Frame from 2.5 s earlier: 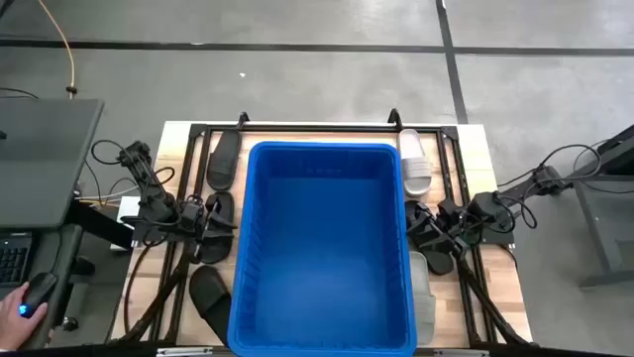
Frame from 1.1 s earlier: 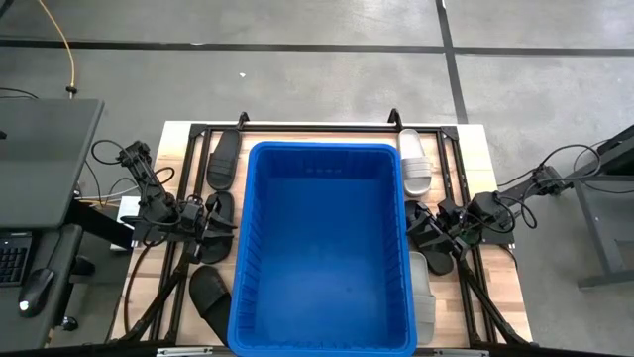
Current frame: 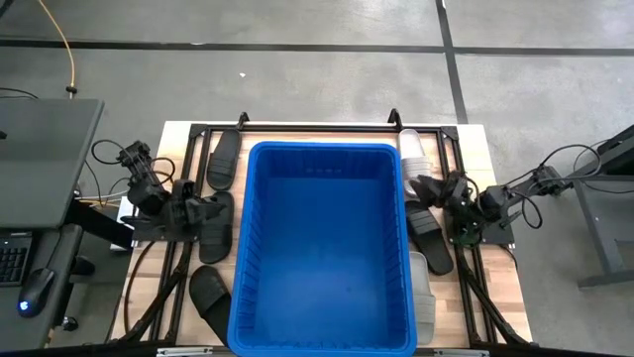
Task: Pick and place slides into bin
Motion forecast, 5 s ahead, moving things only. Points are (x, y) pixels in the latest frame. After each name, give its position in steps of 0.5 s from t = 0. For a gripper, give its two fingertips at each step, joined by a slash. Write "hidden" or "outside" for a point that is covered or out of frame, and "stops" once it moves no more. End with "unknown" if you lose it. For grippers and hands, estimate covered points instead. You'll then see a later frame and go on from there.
robot's left gripper: (224, 205)/(218, 206) (218, 193)/(212, 192) (213, 188)/(206, 187) (172, 143)/(164, 146) (177, 120)/(173, 124) (183, 118)/(185, 123) (179, 107)/(179, 108) (189, 107)/(186, 107) (210, 176)/(208, 180) (218, 185)/(217, 187) (230, 189)/(229, 186)
robot's right gripper: (419, 175)/(411, 179) (453, 148)/(441, 148) (443, 136)/(437, 135) (431, 131)/(431, 131) (414, 140)/(416, 140) (408, 143)/(411, 144) (410, 142)/(412, 142) (409, 143)/(411, 144) (407, 145)/(410, 146) (400, 158)/(400, 155) (398, 164)/(398, 160)

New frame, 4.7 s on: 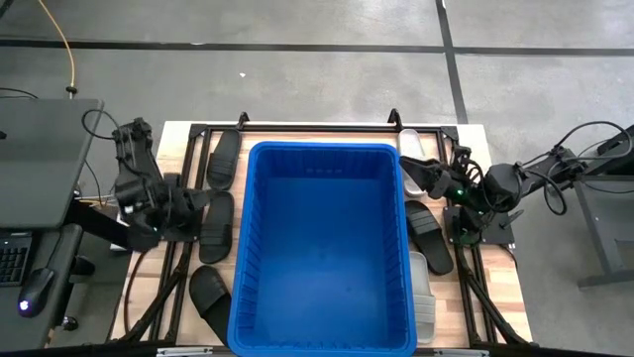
robot's left gripper: (224, 193)/(223, 192) (230, 178)/(229, 176) (239, 187)/(240, 182) (224, 182)/(228, 177) (222, 183)/(226, 178) (219, 179)/(222, 174) (215, 177)/(219, 172) (217, 170)/(220, 167) (222, 181)/(225, 177) (219, 178)/(221, 175) (214, 179)/(221, 169)
robot's right gripper: (400, 161)/(399, 158) (398, 164)/(398, 160) (398, 167)/(396, 163) (399, 174)/(395, 169) (402, 172)/(397, 167) (401, 172)/(396, 167) (399, 174)/(395, 169) (398, 172)/(395, 168) (397, 175)/(393, 170) stops

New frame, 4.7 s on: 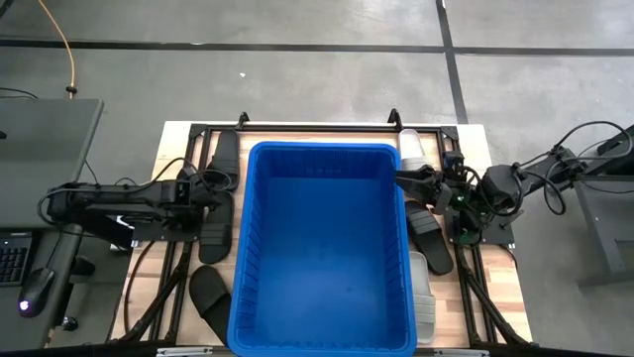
black slide sandal: (225, 162) (225, 162) (227, 162) (227, 162) (227, 154) (228, 145) (225, 123) (232, 108) (270, 113) (287, 120) (296, 126)
robot's left gripper: (217, 178)/(221, 173) (217, 179)/(223, 169) (220, 176)/(226, 165) (220, 168)/(225, 160) (224, 161)/(224, 160) (227, 147)/(227, 147) (219, 132)/(219, 132) (210, 121)/(210, 121) (240, 124)/(240, 124) (267, 127)/(267, 127) (266, 129)/(266, 129)
robot's right gripper: (395, 179)/(392, 173) (394, 178)/(392, 172) (393, 180)/(391, 174) (391, 179)/(391, 173) (392, 178)/(391, 174) (391, 179)/(391, 173) (393, 176)/(392, 172) (384, 169)/(383, 168) (363, 145)/(362, 145) (330, 136)/(336, 131) (308, 137)/(315, 133)

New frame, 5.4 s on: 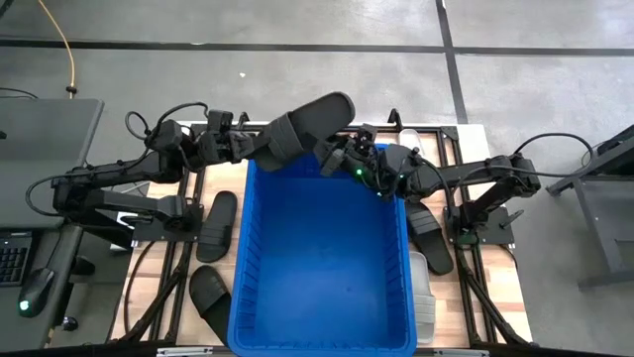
black slide sandal: (303, 131) (301, 131) (320, 134) (339, 138) (343, 157) (324, 201) (308, 233) (296, 248) (287, 231) (278, 214) (268, 196)
robot's left gripper: (270, 139)/(270, 139) (271, 142)/(271, 142) (277, 155)/(275, 155) (278, 162)/(276, 164) (274, 160)/(272, 161) (274, 174)/(265, 177) (283, 189)/(275, 189) (289, 192)/(282, 191) (288, 198)/(282, 198) (284, 198)/(282, 198) (255, 154)/(254, 155)
robot's right gripper: (308, 133)/(316, 129) (308, 138)/(309, 137) (335, 138)/(336, 138) (346, 141)/(347, 141) (346, 147)/(347, 147) (322, 207)/(323, 207) (322, 222)/(323, 223) (304, 237)/(304, 238) (294, 230)/(294, 231) (291, 224)/(292, 225) (302, 208)/(305, 207)

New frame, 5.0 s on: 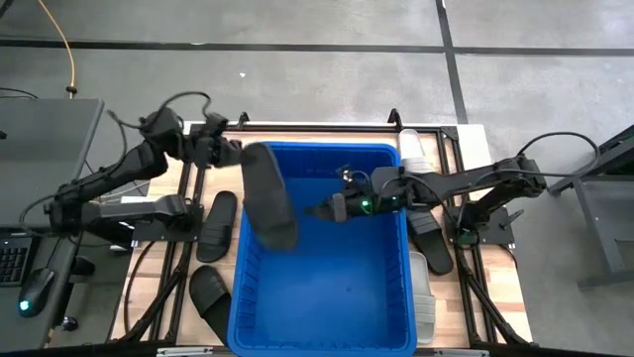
black slide sandal: (268, 196) (265, 142) (268, 140) (273, 142) (273, 144) (299, 173) (315, 195) (312, 200) (304, 199) (301, 208) (306, 202)
robot's left gripper: (255, 154)/(254, 155) (231, 112)/(231, 112) (235, 113)/(234, 113) (244, 116)/(243, 116) (245, 116)/(244, 116) (250, 133)/(247, 135) (237, 138)/(228, 140) (233, 139)/(223, 142) (233, 141)/(223, 145) (235, 146)/(227, 149) (236, 149)/(227, 152)
robot's right gripper: (302, 208)/(305, 207) (316, 184)/(321, 182) (313, 173)/(319, 170) (303, 170)/(309, 168) (304, 166)/(305, 166) (320, 192)/(320, 192) (350, 202)/(350, 202) (333, 202)/(334, 202) (327, 198)/(327, 198) (319, 202)/(320, 202) (329, 190)/(329, 191)

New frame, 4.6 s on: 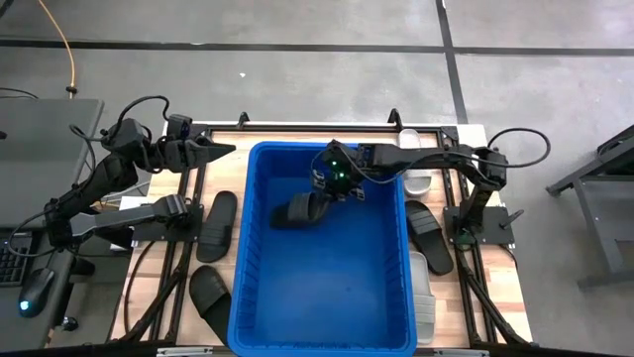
black slide sandal: (300, 210) (308, 200) (312, 202) (316, 204) stops
robot's left gripper: (236, 148)/(227, 151) (236, 149)/(227, 152) (236, 150)/(226, 153) (236, 150)/(226, 153) (236, 149)/(226, 153) (236, 147)/(227, 153) (235, 146)/(227, 151) (235, 138)/(228, 142) (232, 151)/(220, 156) (228, 151)/(213, 157) (228, 145)/(215, 150)
robot's right gripper: (321, 201)/(321, 201) (331, 190)/(332, 190) (332, 192)/(337, 194) (341, 193)/(353, 195) (335, 184)/(348, 185) (315, 167)/(327, 163) (309, 181)/(317, 171) (322, 173)/(329, 163) (403, 153)/(412, 148) (429, 169)/(432, 167) (427, 179)/(426, 181)

